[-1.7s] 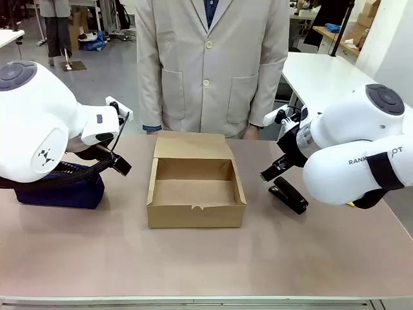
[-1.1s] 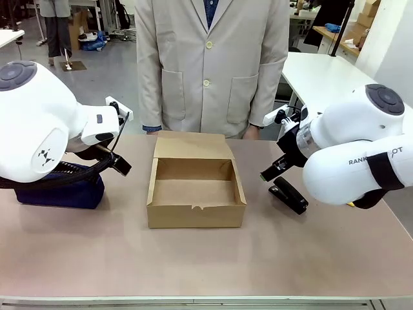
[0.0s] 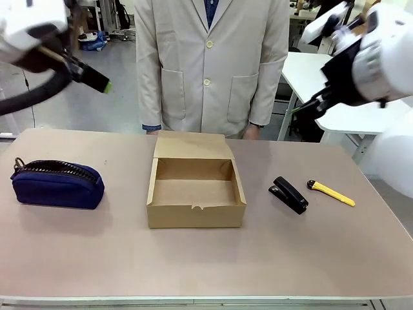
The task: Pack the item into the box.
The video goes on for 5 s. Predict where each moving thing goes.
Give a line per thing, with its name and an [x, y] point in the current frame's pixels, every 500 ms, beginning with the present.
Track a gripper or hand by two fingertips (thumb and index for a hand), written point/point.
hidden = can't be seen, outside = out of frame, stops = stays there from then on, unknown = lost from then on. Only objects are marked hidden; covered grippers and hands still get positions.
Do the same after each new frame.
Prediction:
hand on the right: [243, 142]/[247, 150] [242, 139]/[245, 146] [242, 136]/[243, 142] [242, 132]/[241, 138] [265, 142]/[276, 152] [288, 152]/[311, 166] [294, 155]/[318, 169] stops
robot's left gripper: [109, 90]/[75, 70] [128, 107]/[101, 94] [10, 97]/[16, 123] outside outside outside stops
robot's right gripper: [326, 90]/[296, 113] [316, 99]/[288, 113] [410, 109]/[409, 87] [409, 145]/outside [409, 153]/outside [412, 152]/outside [390, 168]/[382, 145] [362, 178]/[342, 174] [368, 174]/[348, 180] [357, 191]/[344, 200] [342, 191]/[331, 200]

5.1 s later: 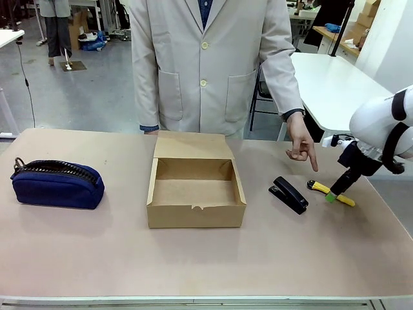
yellow utility knife: [331, 193] [331, 193] [331, 193] [331, 193] [331, 193] [334, 192] [321, 191] [299, 188] [277, 185] [224, 180] [201, 189]
hand on the left: [159, 144]/[154, 152] [159, 144]/[154, 152] [161, 144]/[156, 152] [161, 144]/[156, 152] [161, 144]/[156, 152] [161, 144]/[155, 152] [156, 145]/[151, 153] [150, 146]/[145, 154] [144, 148]/[139, 155] [144, 148]/[139, 156] [153, 147]/[148, 155]
hand on the right: [294, 156]/[316, 171] [294, 157]/[316, 172] [294, 157]/[315, 171] [293, 156]/[314, 171] [293, 155]/[314, 170] [292, 153]/[313, 168] [278, 150]/[297, 162] [257, 145]/[269, 156] [236, 141]/[242, 149] [233, 140]/[238, 148] [243, 142]/[247, 149]
robot's right gripper: [341, 191]/[329, 200] [341, 191]/[329, 199] [343, 189]/[331, 198] [338, 194]/[334, 197] [338, 194]/[334, 197] [338, 194]/[334, 197] [366, 188]/[363, 192] [366, 170]/[364, 176] [297, 186]/[297, 193] [227, 177]/[225, 185] [205, 189]/[203, 196]

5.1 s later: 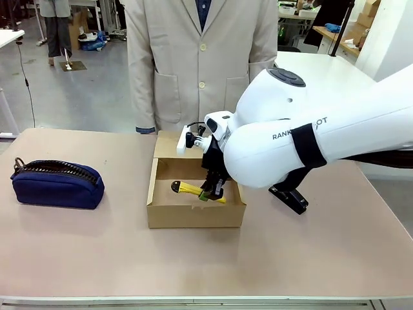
yellow utility knife: [199, 192] [200, 211] stops
hand on the left: [156, 147]/[150, 154] [163, 144]/[157, 152] [163, 144]/[157, 152] [161, 145]/[156, 153] [161, 146]/[156, 154] [159, 143]/[154, 151] [160, 139]/[155, 148] [162, 136]/[157, 145] [163, 134]/[159, 143] outside outside
hand on the right: [245, 142]/[250, 150] [251, 143]/[255, 151] [250, 143]/[254, 151] [248, 143]/[252, 151] [243, 143]/[247, 152] [236, 141]/[241, 149] [236, 139]/[240, 147] [234, 138]/[239, 146] [234, 137]/[238, 145] outside outside
robot's right gripper: [204, 191]/[202, 199] [207, 178]/[202, 205] [207, 178]/[202, 203] [229, 153]/[215, 171] [330, 134]/[311, 122] [403, 151]/[409, 111] [409, 150]/outside stops

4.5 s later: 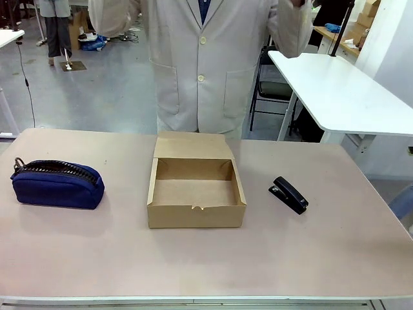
hand on the left: outside outside outside [191, 161]/[179, 178] [180, 132]/[171, 140] [171, 120]/[163, 125] [163, 134]/[157, 141] [158, 142]/[153, 150] stops
hand on the right: outside outside outside [198, 160]/[212, 180] [222, 133]/[230, 144] [237, 121]/[241, 128] [236, 133]/[240, 140] [235, 139]/[240, 147] stops
robot's left gripper: outside outside outside outside/[9, 120] [107, 125]/[108, 157] [109, 125]/[108, 157] [139, 115]/[133, 144] [148, 125]/[141, 151] [152, 133]/[143, 158] [165, 134]/[156, 158] [171, 139]/[165, 158]
robot's right gripper: [410, 150]/outside [410, 150]/outside [410, 150]/outside [388, 152]/[394, 112] [294, 169]/[290, 138] [294, 168]/[290, 137] [261, 157]/[255, 129] [242, 161]/[235, 136] [237, 162]/[230, 138] [228, 162]/[222, 138] [222, 161]/[218, 141]

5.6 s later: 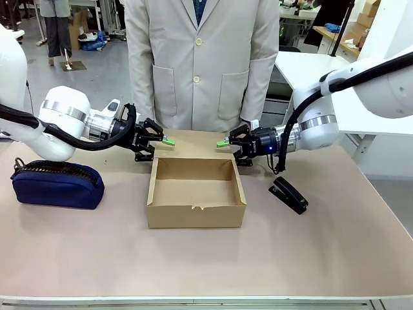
yellow utility knife: [200, 211] [200, 211] [199, 210] [197, 210] [196, 210] [196, 211] [196, 211] [196, 211] [194, 211] [190, 212] [191, 214]
cardboard box with hinged lid: [196, 181] [196, 180] [196, 173] [196, 163] [196, 162] [196, 163] [196, 163] [196, 166] [195, 169] [194, 171] [195, 174]
hand on the left: [156, 140]/[150, 149] [156, 140]/[150, 149] [156, 140]/[151, 149] [157, 140]/[152, 148] [158, 139]/[153, 148] [159, 139]/[154, 147] [161, 138]/[156, 147] [163, 138]/[158, 147] stops
hand on the right: [232, 138]/[237, 147] [232, 138]/[237, 147] [232, 138]/[237, 147] [234, 138]/[239, 147] [237, 138]/[242, 147] [241, 138]/[245, 147] [244, 139]/[249, 147] [248, 139]/[252, 148] stops
robot's left gripper: [173, 144]/[169, 155] [172, 144]/[169, 154] [172, 134]/[169, 144] [172, 126]/[169, 135] [171, 125]/[168, 134] [171, 124]/[169, 133] [169, 114]/[167, 119] [169, 115]/[168, 118] [163, 121]/[163, 123] [163, 125]/[163, 127] [164, 126]/[163, 127]
robot's right gripper: [219, 158]/[217, 144] [219, 157]/[217, 147] [219, 150]/[218, 140] [223, 141]/[224, 132] [225, 141]/[225, 133] [224, 141]/[225, 134] [223, 130]/[224, 129] [224, 126]/[225, 129] [222, 134]/[224, 140] [223, 138]/[224, 144] [224, 139]/[225, 146]

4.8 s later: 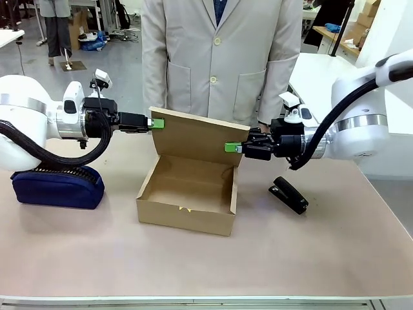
yellow utility knife: [187, 212] [197, 218] [208, 224] [211, 231] [212, 234] [212, 234] [212, 234] [212, 234] hidden hidden hidden
cardboard box with hinged lid: [193, 172] [199, 177] [205, 182] [209, 189] [212, 193] [212, 195] [212, 202] [212, 211] stops
hand on the right: [251, 140]/[255, 149] [248, 140]/[252, 149] [245, 141]/[249, 149] [245, 141]/[248, 149] [245, 141]/[248, 149] [243, 141]/[248, 149] [243, 141]/[248, 149] [243, 141]/[248, 149] [243, 141]/[248, 149] [242, 141]/[247, 149] [235, 140]/[240, 148]
robot's left gripper: [164, 125]/[163, 127] [163, 132]/[163, 130] [161, 143]/[163, 138] [163, 151]/[165, 145] [173, 153]/[175, 146] [181, 156]/[184, 144] [174, 159]/[180, 142] [155, 170]/[162, 149] [148, 136]/[150, 117] [174, 166]/[173, 149] [174, 190]/[173, 174]
robot's right gripper: [223, 140]/[225, 146] [225, 137]/[226, 147] [232, 112]/[233, 124] [231, 146]/[232, 159] [236, 140]/[237, 152] [240, 143]/[244, 165] [247, 142]/[253, 171] [271, 153]/[279, 182] [285, 136]/[290, 160] [245, 162]/[248, 183] [239, 189]/[245, 212]

